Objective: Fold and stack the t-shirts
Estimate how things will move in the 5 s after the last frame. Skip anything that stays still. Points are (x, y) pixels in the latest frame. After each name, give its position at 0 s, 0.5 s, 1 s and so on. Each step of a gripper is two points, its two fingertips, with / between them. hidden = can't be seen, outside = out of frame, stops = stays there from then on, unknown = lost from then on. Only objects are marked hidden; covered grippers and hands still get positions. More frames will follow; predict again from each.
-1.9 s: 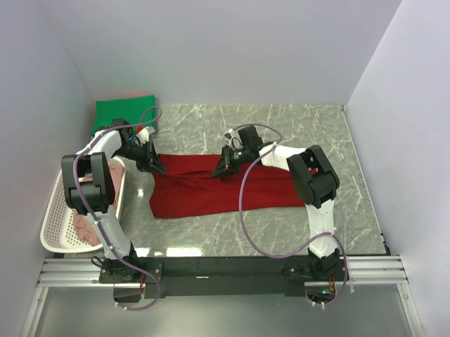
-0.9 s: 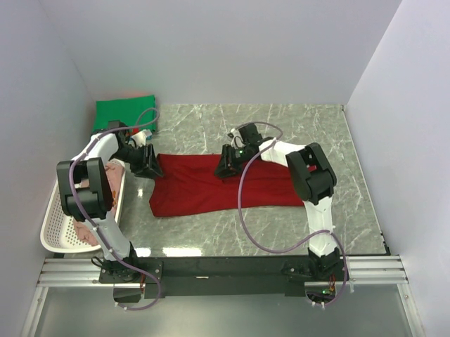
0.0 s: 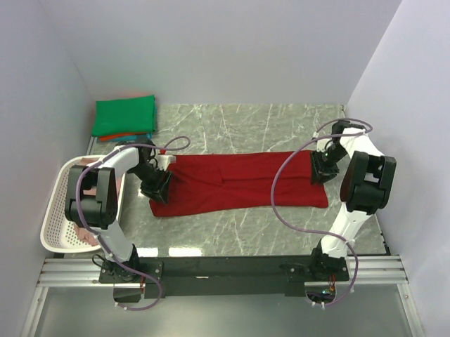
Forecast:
robot's left gripper: (159, 201)/(167, 203) (162, 196)/(169, 197) (168, 192)/(174, 193) (167, 196)/(167, 196) (158, 196)/(162, 196) (176, 185)/(180, 186) (178, 168)/(182, 169) (178, 141)/(186, 144) (196, 160)/(203, 161) (216, 155)/(222, 156) (215, 158)/(221, 160)
robot's right gripper: (311, 184)/(317, 185) (313, 193)/(316, 193) (314, 193)/(316, 193) (314, 193)/(316, 193) (310, 189)/(313, 188) (300, 172)/(301, 171) (304, 193)/(305, 192) (279, 190)/(279, 190) (272, 197)/(274, 196) (264, 215)/(267, 212) (259, 221)/(263, 218)

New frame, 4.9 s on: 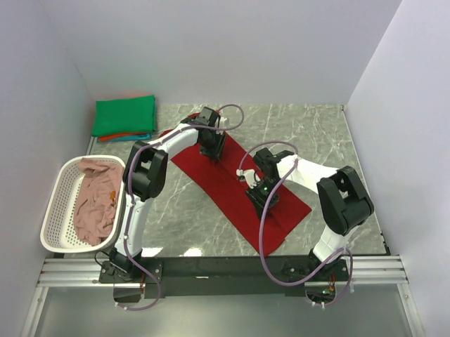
robot's left gripper: (215, 159)/(221, 160) (218, 159)/(220, 159) (219, 158)/(219, 158) (220, 157)/(220, 157) (220, 149)/(220, 149) (221, 150)/(221, 150) (219, 157)/(219, 157) (219, 154)/(219, 154) (219, 153)/(219, 153) (188, 145)/(195, 145) (174, 154)/(181, 154)
robot's right gripper: (259, 219)/(262, 216) (261, 223)/(264, 221) (264, 224)/(264, 224) (265, 224)/(265, 224) (267, 224)/(267, 224) (267, 221)/(267, 221) (266, 220)/(266, 220) (270, 218)/(270, 218) (275, 214)/(275, 214) (274, 203)/(276, 201) (268, 232)/(268, 230)

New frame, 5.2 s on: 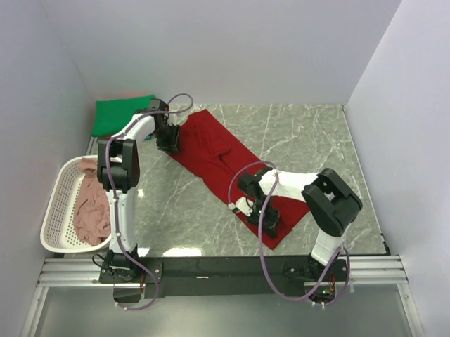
dark red t-shirt: (235, 178) (233, 177) (231, 176) (231, 181) (231, 189) (229, 180) (229, 180) (228, 178) (224, 169) stops
robot's left gripper: (174, 153)/(180, 153) (176, 135)/(183, 136) (183, 128)/(190, 129) (193, 149)/(199, 150) (194, 152)/(200, 153) (200, 132)/(208, 133) (202, 136)/(208, 136) (207, 165)/(212, 165) (204, 153)/(211, 151) (189, 120)/(204, 129) (188, 149)/(195, 173)
robot's right gripper: (272, 237)/(273, 236) (255, 243)/(256, 240) (263, 196)/(264, 196) (268, 217)/(268, 217) (243, 227)/(243, 227) (257, 160)/(257, 160) (243, 164)/(244, 164) (239, 166)/(239, 166) (241, 150)/(241, 150) (243, 121)/(256, 116) (241, 181)/(246, 157)

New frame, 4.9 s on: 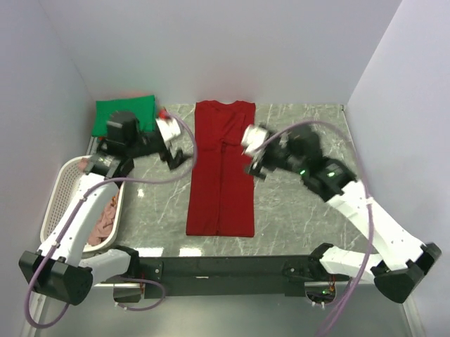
dark red t-shirt: (222, 169) (222, 169) (222, 169) (222, 169) (222, 169) (222, 169) (222, 170) (222, 169) (223, 159) (223, 149) (223, 148)
robot's left gripper: (186, 130)/(196, 155) (192, 225)/(190, 246) (193, 228)/(192, 239) (193, 230)/(192, 235) (193, 232)/(193, 233) (195, 229)/(194, 234) (192, 235)/(192, 235) (191, 230)/(191, 230) (196, 186)/(196, 186) (198, 152)/(198, 152) (193, 138)/(194, 150)
robot's right gripper: (242, 164)/(250, 140) (253, 242)/(251, 227) (250, 246)/(247, 234) (247, 242)/(245, 233) (246, 238)/(245, 227) (248, 242)/(246, 230) (246, 234)/(246, 234) (251, 228)/(251, 228) (250, 185)/(250, 185) (248, 154)/(248, 154) (249, 153)/(250, 147)

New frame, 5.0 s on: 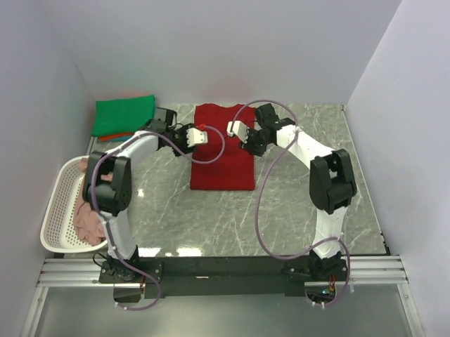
dark red t-shirt: (223, 148) (223, 148) (223, 148) (223, 145) (223, 146) (224, 168) (227, 185) (226, 182) (225, 192) (224, 208) (224, 208)
robot's left gripper: (192, 139)/(193, 151) (188, 180)/(187, 193) (194, 183)/(193, 195) (193, 185)/(193, 185) (192, 169)/(192, 169) (192, 212)/(192, 212) (195, 189)/(195, 189) (198, 168)/(198, 168) (195, 190)/(195, 190) (199, 184)/(199, 194) (220, 187)/(220, 197)
robot's right gripper: (250, 154)/(251, 148) (247, 196)/(247, 190) (247, 192)/(246, 188) (248, 185)/(248, 185) (250, 169)/(250, 169) (259, 207)/(259, 207) (263, 190)/(263, 190) (252, 165)/(252, 165) (254, 192)/(254, 192) (247, 175)/(248, 174) (231, 173)/(231, 173)

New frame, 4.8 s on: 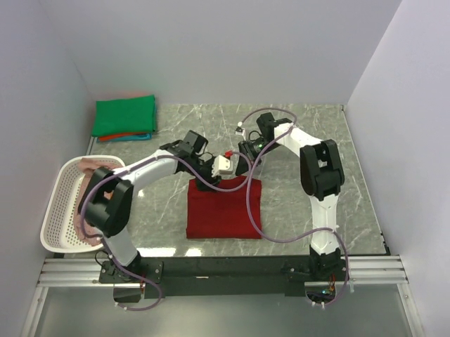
robot's left gripper: (218, 182)/(218, 191) (223, 192)/(222, 199) (223, 197)/(223, 197) (222, 191)/(222, 191) (222, 176)/(222, 176) (220, 175)/(220, 175) (217, 168)/(218, 177) (188, 155)/(194, 163) (188, 174)/(195, 174) (192, 175)/(197, 174) (194, 176)/(198, 174)
robot's right gripper: (235, 175)/(235, 175) (229, 174)/(229, 174) (224, 180)/(224, 180) (221, 189)/(221, 189) (221, 191)/(221, 191) (222, 192)/(222, 192) (230, 176)/(232, 175) (251, 162)/(256, 160) (248, 174)/(255, 175) (247, 179)/(253, 180) (250, 180)/(256, 182)

